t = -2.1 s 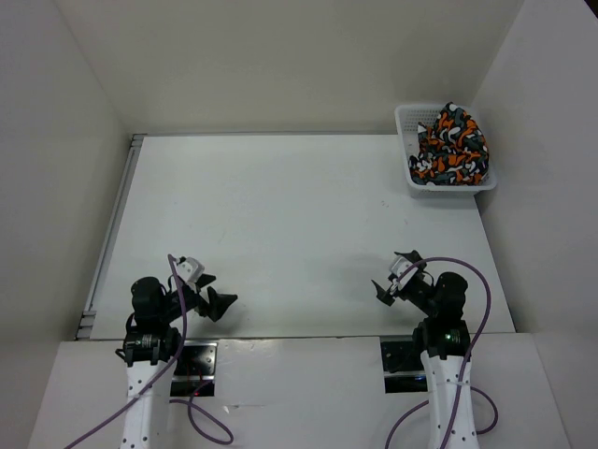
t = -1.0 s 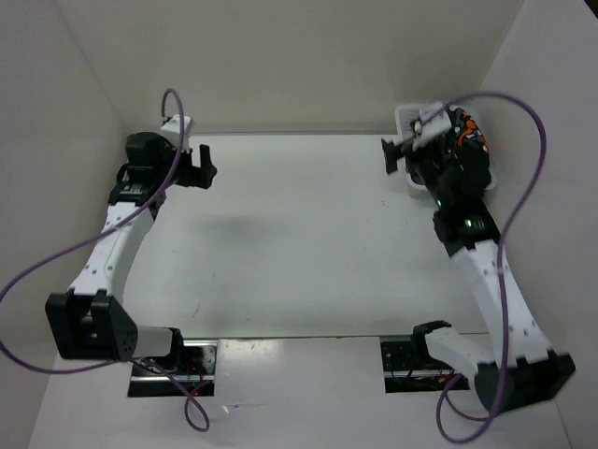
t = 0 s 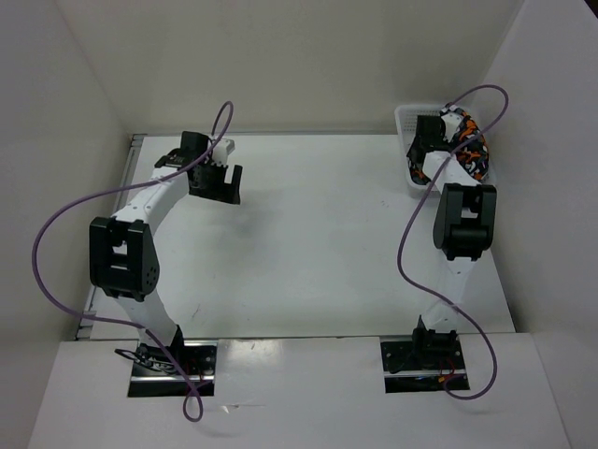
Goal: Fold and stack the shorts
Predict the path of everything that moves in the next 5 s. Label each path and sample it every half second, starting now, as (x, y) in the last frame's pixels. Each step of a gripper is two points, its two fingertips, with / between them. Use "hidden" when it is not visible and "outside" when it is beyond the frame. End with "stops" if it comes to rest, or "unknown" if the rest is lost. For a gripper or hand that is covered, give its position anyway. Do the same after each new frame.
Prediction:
orange camouflage shorts: (450, 150) (450, 149) (450, 149) (451, 149) (450, 152) (442, 155) (398, 150) (283, 150) (283, 194) stops
robot's left gripper: (214, 196)/(239, 202) (215, 197)/(240, 202) (216, 198)/(241, 203) (222, 195)/(246, 200) (222, 187)/(247, 193) (226, 174)/(251, 182) (220, 163)/(247, 173) (155, 154)/(189, 157) (163, 169)/(195, 173) (216, 242)/(241, 248) (224, 258)/(246, 264)
robot's right gripper: (422, 155)/(442, 164) (419, 152)/(440, 162) (425, 163)/(425, 163) (429, 147)/(429, 147) (432, 147)/(432, 147) (451, 137)/(451, 137) (420, 64)/(420, 64) (306, 21)/(306, 21) (350, 137)/(380, 134) (275, 143)/(300, 136) (282, 170)/(294, 168)

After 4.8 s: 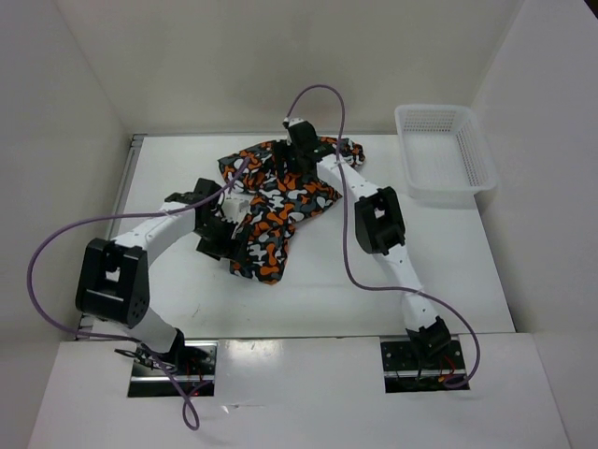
orange camouflage shorts: (283, 195) (282, 195) (264, 162) (265, 198) (266, 215) (266, 216) (268, 217) (282, 242) (281, 249) stops
robot's left gripper: (222, 259)/(245, 265) (241, 258)/(241, 258) (203, 178)/(203, 178) (205, 222)/(215, 227) (201, 263)/(219, 273) (187, 263)/(206, 270) (190, 270)/(209, 277) (196, 255)/(215, 262) (204, 181)/(226, 185) (228, 185)/(249, 187) (247, 191)/(248, 191)
robot's right gripper: (277, 171)/(299, 166) (290, 170)/(290, 170) (304, 89)/(304, 89) (316, 176)/(330, 168) (338, 245)/(357, 228) (334, 254)/(348, 234) (339, 259)/(339, 259) (357, 298)/(349, 283) (307, 199)/(313, 187) (313, 189)/(315, 187) (323, 196)/(326, 195)

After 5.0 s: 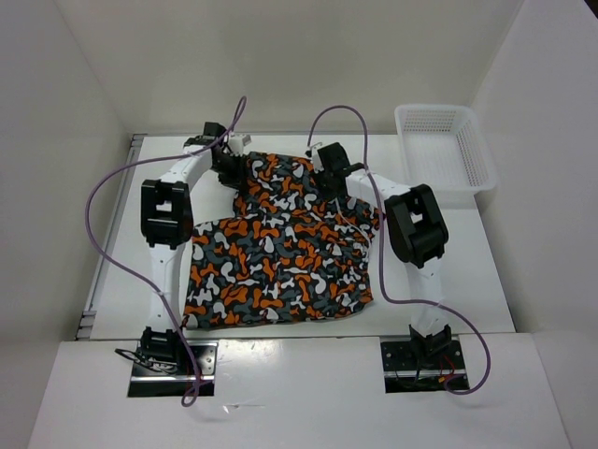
orange camouflage shorts: (282, 248) (278, 249) (275, 246) (274, 242) (267, 239) (264, 239) (264, 239) (265, 239) (269, 234) (278, 218) (291, 214)
robot's left gripper: (247, 190)/(249, 190) (265, 170)/(276, 175) (251, 191)/(269, 195) (222, 170)/(242, 173) (186, 185)/(210, 186) (225, 121)/(249, 126) (220, 149)/(244, 153) (218, 152)/(242, 156) (242, 153)/(242, 153) (240, 121)/(240, 121) (229, 131)/(229, 131)
robot's right gripper: (323, 196)/(325, 195) (320, 198)/(322, 197) (329, 191)/(333, 188) (345, 188)/(356, 182) (351, 194)/(364, 187) (343, 190)/(358, 182) (342, 192)/(360, 184) (341, 197)/(359, 188) (347, 194)/(354, 191) (361, 170)/(361, 170) (358, 180)/(358, 180)

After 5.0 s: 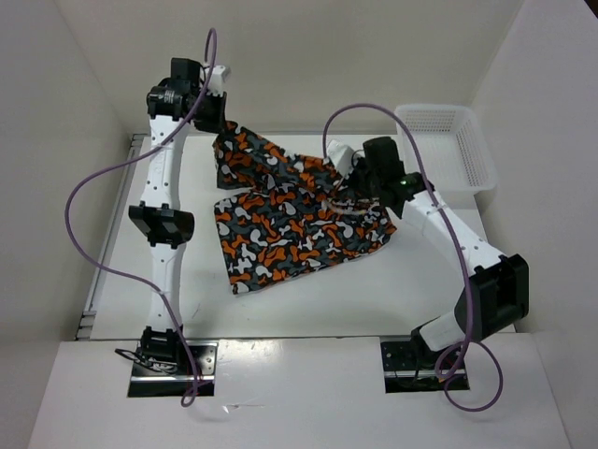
orange camouflage shorts: (292, 214) (291, 237) (293, 245) (291, 247) (291, 246) (294, 235) (296, 215) (298, 238) (305, 251) (305, 251) (308, 242)
robot's left gripper: (229, 131)/(229, 131) (239, 186)/(239, 186) (219, 242)/(232, 249) (216, 223)/(236, 230) (219, 261)/(236, 266) (224, 229)/(224, 229) (217, 171)/(217, 171) (221, 253)/(221, 253) (239, 261)/(246, 267) (250, 284)/(262, 299) (248, 290)/(258, 300)
robot's right gripper: (358, 180)/(358, 180) (362, 199)/(362, 199) (362, 229)/(362, 229) (361, 238)/(361, 238) (361, 240)/(361, 240) (352, 224)/(352, 224) (364, 173)/(364, 173) (370, 221)/(370, 221) (375, 240)/(375, 226) (342, 217)/(345, 199) (344, 227)/(345, 224)

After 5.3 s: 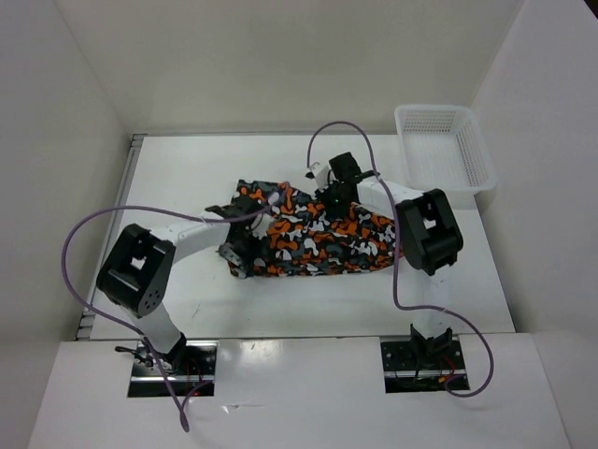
orange camouflage shorts: (310, 234) (297, 219) (293, 220) (293, 220) (293, 220) (293, 220) (293, 215) (294, 204) (296, 198) (296, 204) (296, 217)
robot's left gripper: (235, 264)/(247, 271) (216, 240)/(230, 245) (197, 217)/(216, 221) (199, 224)/(218, 227) (212, 226)/(213, 227) (214, 227)/(214, 227) (212, 227)/(212, 227) (208, 195)/(208, 195) (217, 131)/(217, 131) (216, 213)/(216, 213) (213, 242)/(213, 242)
robot's right gripper: (328, 216)/(328, 216) (297, 166)/(301, 163) (330, 207)/(342, 190) (347, 248)/(356, 231) (354, 263)/(361, 245) (345, 275)/(351, 255) (367, 255)/(367, 255) (356, 220)/(356, 220) (383, 151)/(383, 151) (382, 189)/(382, 189) (381, 242)/(381, 242)

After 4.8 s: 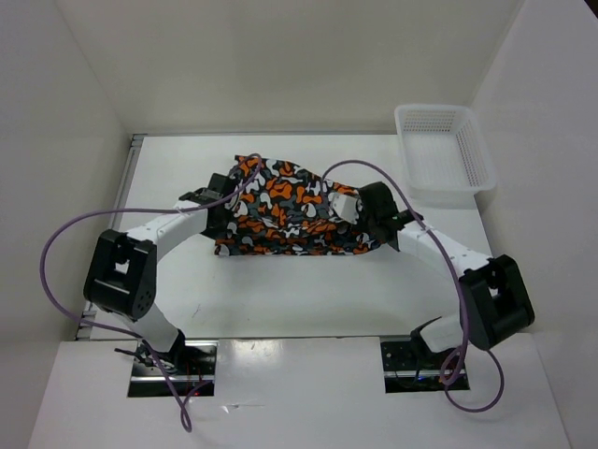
orange camouflage shorts: (294, 211) (298, 223) (299, 224) (299, 224) (302, 224) (296, 224) (294, 224) (293, 226) (291, 234) stops
robot's left gripper: (212, 235)/(212, 235) (216, 251)/(217, 251) (197, 234)/(208, 237) (227, 254)/(240, 260) (218, 266)/(230, 272) (216, 241)/(229, 246) (210, 249)/(226, 253) (220, 262)/(220, 262) (212, 280)/(212, 280) (202, 261)/(214, 262) (235, 229)/(248, 234)
robot's right gripper: (378, 219)/(378, 219) (381, 249)/(383, 235) (361, 207)/(368, 199) (366, 241)/(368, 239) (363, 226)/(369, 220) (373, 233)/(388, 230) (367, 243)/(386, 243) (369, 243)/(380, 244) (370, 244)/(373, 244) (371, 241)/(373, 241) (373, 236)/(374, 236)

